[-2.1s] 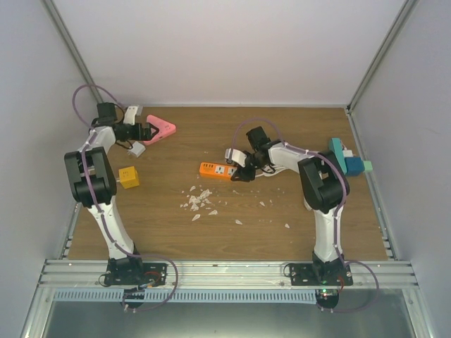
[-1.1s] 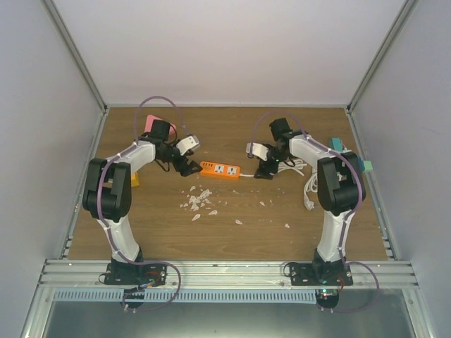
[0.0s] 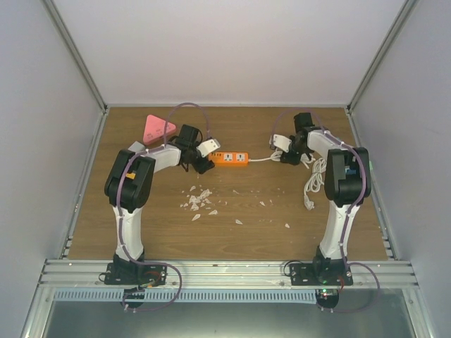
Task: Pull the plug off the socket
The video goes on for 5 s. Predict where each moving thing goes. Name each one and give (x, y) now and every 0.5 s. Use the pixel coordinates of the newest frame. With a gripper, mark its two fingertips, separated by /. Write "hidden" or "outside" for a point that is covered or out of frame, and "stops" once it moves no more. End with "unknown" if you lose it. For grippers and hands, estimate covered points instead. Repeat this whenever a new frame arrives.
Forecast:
orange power strip: (229, 158) (241, 149) stops
teal power strip: hidden hidden (338, 156) (338, 156) (338, 156) (338, 156) (332, 165) (316, 178) (290, 185) (269, 177) (269, 177)
blue cube socket adapter: (354, 166) (354, 166) hidden (354, 166) (354, 166) hidden (345, 182) (325, 192) (288, 199) (260, 190) (259, 190)
small green plug: (367, 166) hidden hidden hidden hidden hidden hidden (328, 206) (298, 211) (263, 204) (262, 204)
white charger with pink cable: hidden hidden hidden hidden hidden hidden hidden (321, 185) (300, 191) (275, 189) (274, 189)
robot's left gripper: (205, 154)/(214, 166) (212, 142)/(223, 156) (210, 147)/(222, 164) (210, 150)/(221, 168) (209, 152)/(221, 170) (210, 153)/(221, 171) (211, 154)/(222, 172) (208, 154)/(219, 171) (190, 154)/(203, 169) (183, 153)/(196, 167) (189, 157)/(201, 173)
robot's right gripper: (282, 162)/(285, 152) (296, 151)/(301, 140) (298, 144)/(305, 128) (309, 163)/(317, 145) (326, 177)/(334, 162) (322, 190)/(326, 181) (316, 198)/(317, 196) (283, 204)/(283, 202) (243, 195)/(243, 193) (219, 175)/(220, 172) (229, 173)/(233, 158)

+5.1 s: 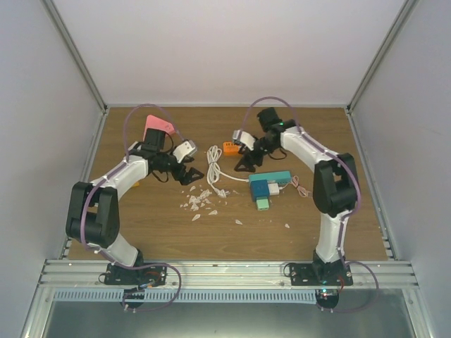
teal power strip: (269, 177) (269, 177) (271, 178) (264, 190) (265, 191) (265, 189) (256, 192) (242, 198) stops
blue cube socket adapter: (259, 189) (259, 189) (256, 184) (249, 191) (250, 187) (253, 182) (244, 185) (229, 191) stops
small green plug: (262, 204) (262, 204) (253, 198) (247, 202) (249, 190) (254, 175) (245, 176) (229, 182) stops
white charger with pink cable: (273, 189) (273, 189) (269, 188) (263, 197) (264, 194) (267, 186) (257, 189) (243, 195) stops
robot's left gripper: (193, 160)/(203, 176) (207, 179)/(213, 195) (208, 182)/(214, 197) (209, 179)/(215, 196) (211, 167)/(217, 185) (211, 165)/(218, 183) (210, 165)/(217, 184) (204, 164)/(212, 184) (199, 162)/(207, 181) (195, 156)/(205, 174) (196, 154)/(206, 172)
robot's right gripper: (236, 170)/(240, 154) (274, 183)/(278, 170) (277, 181)/(278, 175) (270, 191)/(270, 187) (273, 187)/(274, 185) (273, 182)/(275, 179) (258, 187)/(258, 183) (239, 195)/(239, 191) (252, 182)/(254, 167) (244, 191)/(247, 171) (232, 198)/(235, 175)

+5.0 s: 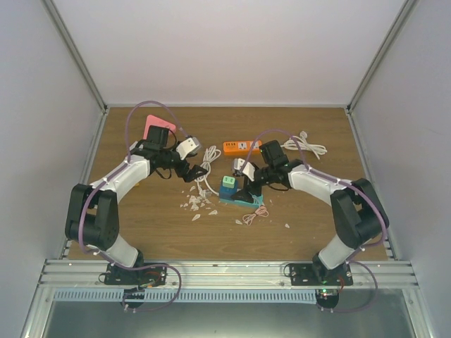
teal power strip: (241, 198) (241, 198) (239, 198) (237, 199) (235, 201) (235, 202) stops
blue cube socket adapter: (228, 191) (227, 191) (226, 191) (224, 194) (222, 197) stops
small green plug: (228, 182) (228, 182) (226, 182) (224, 185) (222, 188) stops
robot's left gripper: (196, 154)/(206, 172) (200, 158)/(208, 175) (214, 171)/(215, 190) (216, 183)/(217, 198) (222, 186)/(222, 197) (222, 187)/(223, 196) (223, 188)/(223, 195) (223, 189)/(223, 196) (222, 189)/(222, 196) (222, 189)/(222, 196) (220, 186)/(220, 193)
robot's right gripper: (231, 198)/(234, 176) (228, 199)/(230, 183) (227, 198)/(228, 184) (225, 201)/(224, 186) (223, 204)/(222, 189) (223, 209)/(222, 190) (223, 206)/(223, 191) (222, 208)/(223, 190) (222, 205)/(223, 189) stops

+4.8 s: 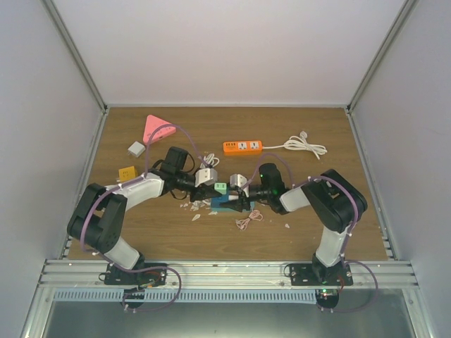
small green plug: (221, 188) (219, 187) (215, 176) (201, 162) (175, 152) (161, 151) (157, 159) (159, 157) (160, 158) (161, 159) (165, 157)
robot's left gripper: (220, 188)/(221, 194) (218, 186)/(218, 192) (217, 175)/(217, 182) (204, 166)/(205, 172) (171, 152)/(174, 158) (155, 152)/(158, 156) (153, 162)/(156, 166) (150, 161)/(158, 170) (154, 151)/(162, 161) (160, 152)/(169, 160) (163, 156)/(167, 159)
robot's right gripper: (221, 204)/(221, 189) (219, 202)/(220, 187) (219, 202)/(219, 187) (219, 202)/(219, 187) (220, 206)/(221, 186) (217, 199)/(219, 176) (219, 193)/(222, 169) stops

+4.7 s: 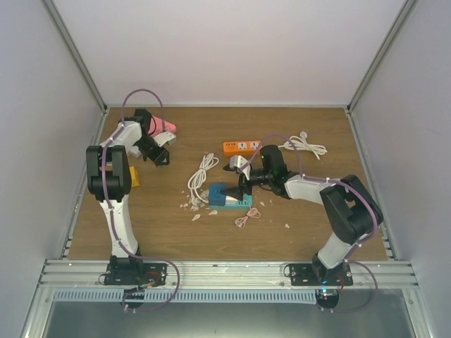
white charger with pink cable: (232, 198) (232, 198) (232, 198) (232, 198) (232, 198) (232, 198) (232, 198) (232, 198) (233, 197) (238, 194) (248, 188)
robot's left gripper: (161, 157)/(168, 163) (166, 153)/(169, 156) (157, 161)/(164, 164) (146, 153)/(155, 157) (166, 142)/(175, 157) (203, 176)/(205, 199) (216, 180)/(216, 203) (217, 186)/(217, 201) stops
robot's right gripper: (221, 192)/(224, 169) (222, 191)/(225, 168) (222, 191)/(225, 168) (223, 191)/(226, 168) (235, 191)/(237, 167) (237, 200)/(238, 178) (231, 203)/(232, 188) (231, 201)/(231, 194) (233, 201)/(233, 194) (236, 199)/(237, 192) (246, 195)/(247, 189)

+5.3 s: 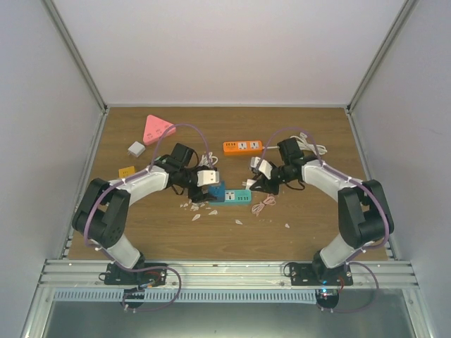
white charger with pink cable: (252, 184) (248, 174) (246, 175) (244, 176) (236, 171) (208, 149) (181, 144) (165, 146) (162, 150) stops
robot's left gripper: (214, 180)/(215, 199) (218, 154)/(219, 179) (242, 164)/(237, 186) (244, 174)/(240, 185) (237, 169)/(234, 182) (205, 140)/(207, 152) (176, 140)/(181, 148) (160, 144)/(166, 151) (155, 142)/(166, 154) (165, 130)/(177, 149) (197, 162)/(202, 185)
robot's right gripper: (251, 188)/(252, 182) (246, 175)/(246, 170) (242, 179)/(242, 176) (242, 180)/(241, 178) (245, 175)/(244, 168) (250, 165)/(255, 148) (255, 152)/(268, 133) (259, 145)/(275, 126) (251, 175)/(260, 153) (246, 200)/(248, 175) (240, 208)/(239, 185)

